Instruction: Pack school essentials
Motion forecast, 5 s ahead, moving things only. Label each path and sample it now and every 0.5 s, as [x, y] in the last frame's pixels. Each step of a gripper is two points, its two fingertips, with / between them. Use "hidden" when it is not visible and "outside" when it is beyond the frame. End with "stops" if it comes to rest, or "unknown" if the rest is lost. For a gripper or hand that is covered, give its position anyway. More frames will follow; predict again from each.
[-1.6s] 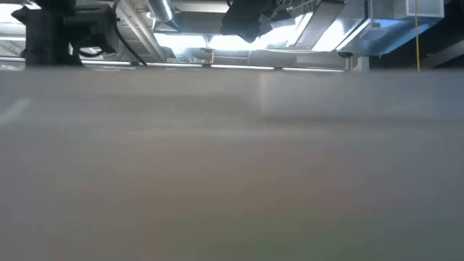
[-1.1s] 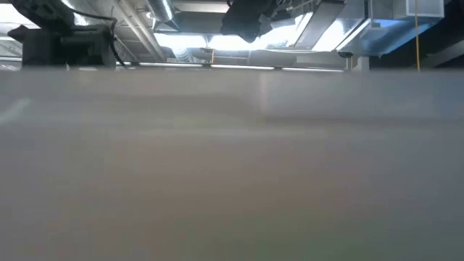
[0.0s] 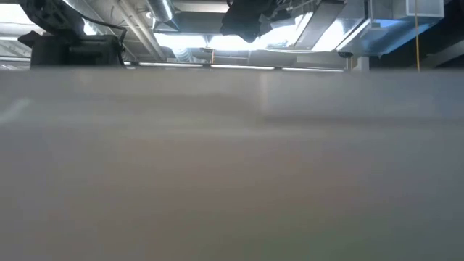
translucent white plastic box: [232, 167] [232, 167] [232, 167] [232, 167] [232, 167] [232, 167] [232, 167] [232, 167] [232, 167] [232, 170] [232, 180]
lavender pen: hidden hidden hidden hidden [125, 68] [132, 46] [124, 21] [93, 14] [81, 12] [78, 13] [77, 12]
robot's left gripper: [35, 173]/[41, 174] [34, 173]/[36, 174] [39, 169]/[40, 169] [87, 133]/[88, 132] [122, 80]/[122, 78] [164, 30]/[164, 27] outside outside outside outside outside
robot's right gripper: [223, 20]/[221, 28] [223, 20]/[221, 28] [223, 20]/[221, 28] [226, 5]/[223, 16] outside outside outside [274, 17]/[266, 31] [249, 112]/[242, 121] [240, 162]/[234, 164] [236, 154]/[232, 156]

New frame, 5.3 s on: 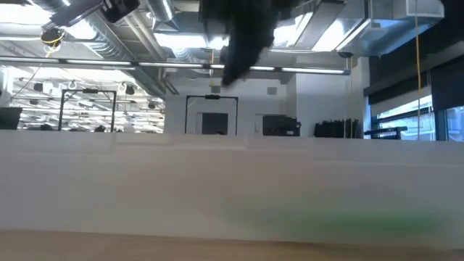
lavender pen: [76, 12] [134, 12] [176, 41] [190, 76] [191, 103] [188, 116] [188, 119] hidden hidden hidden hidden
robot's left gripper: outside outside [208, 2]/outside [215, 66]/[212, 62] [210, 89]/[208, 86] [210, 102]/[207, 98] [214, 105]/[209, 99] [211, 106]/[204, 98] [154, 52]/[144, 41] [124, 28]/[122, 17] [149, 50]/[152, 44]
robot's right gripper: [227, 70]/[224, 77] outside outside outside outside outside outside outside outside outside outside

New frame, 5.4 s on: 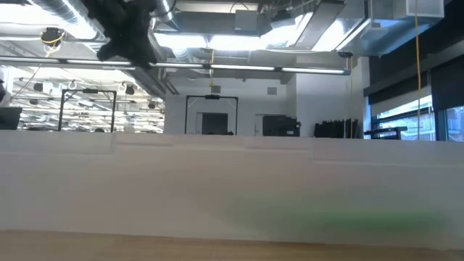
robot's left gripper: [150, 68]/[154, 64] [147, 81]/[150, 77] [148, 80]/[150, 76] [153, 73]/[154, 69] [155, 72]/[155, 68] [166, 66]/[162, 62] [162, 84]/[160, 83] [159, 86]/[158, 86] stops
robot's right gripper: outside outside/[229, 1] [231, 16]/[235, 23] [242, 30]/[253, 42] [243, 31]/[252, 43] [242, 32]/[252, 44] [242, 32]/[252, 44] [242, 32]/[252, 44] [240, 30]/[253, 46] [232, 25]/[253, 49] [220, 73]/[248, 94]

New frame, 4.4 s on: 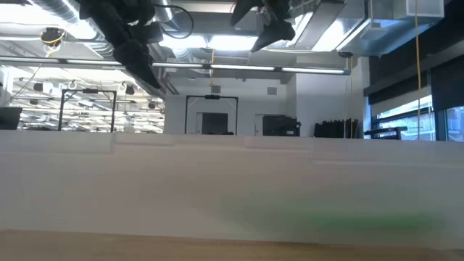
robot's left gripper: [159, 86]/[158, 86] [159, 86]/[158, 86] [159, 86]/[158, 86] [159, 86]/[158, 86] [161, 85]/[160, 85] [163, 75]/[161, 72] [159, 52]/[154, 46] [160, 53]/[152, 50] [160, 61]/[153, 59] [160, 81]/[155, 82] [159, 82]/[155, 83]
robot's right gripper: [230, 22]/[251, 48] [223, 64]/[249, 85] [219, 100]/[249, 115] [228, 119]/[258, 131] [227, 133]/[258, 143] [228, 149]/[259, 155] [227, 153]/[258, 158] [227, 153]/[258, 158] [222, 152]/[253, 158] stops

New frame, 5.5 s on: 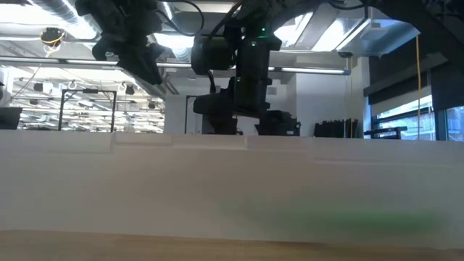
pink patterned notebook: hidden hidden hidden hidden hidden hidden hidden hidden hidden [235, 72] [245, 40]
robot's left gripper: [159, 82]/[155, 83] [159, 82]/[155, 83] [160, 82]/[155, 83] [160, 82]/[156, 82] [160, 82]/[156, 82] [162, 81]/[158, 81] [162, 81]/[158, 81] [162, 81]/[157, 81] [157, 68]/[153, 68] [128, 33]/[120, 28] [113, 15]/[101, 7]
robot's right gripper: [226, 156]/[260, 156] [231, 167]/[264, 165] [230, 172]/[263, 172] [230, 174]/[262, 175] [232, 175]/[262, 175] [222, 160]/[253, 165] [226, 164]/[256, 169] [217, 148]/[245, 153] [213, 92]/[236, 106] [229, 54]/[238, 84] [253, 5]/[252, 61]

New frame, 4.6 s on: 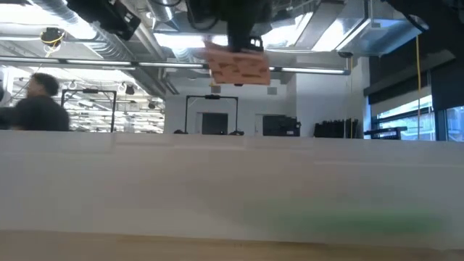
pink patterned notebook: [239, 66] [246, 33] [275, 87] [303, 143] [299, 141] [294, 132] [294, 147] [302, 189] stops
robot's left gripper: [124, 27]/[115, 21] [112, 10]/[100, 2] [106, 2]/outside [106, 2]/outside [117, 18]/[105, 13] [129, 37]/[120, 34] [129, 37]/[120, 34] [129, 37]/[120, 34] [129, 37]/[120, 34] [132, 39]/[124, 37] [136, 60]/[137, 58]
robot's right gripper: [235, 46]/[239, 80] outside/[245, 60] [274, 58]/[268, 116] [311, 131]/[292, 162] [306, 129]/[288, 162] [307, 108]/[284, 160] [291, 116]/[283, 163] [313, 101]/[296, 161] [235, 17]/[247, 81] outside/[212, 26] outside/[213, 24]

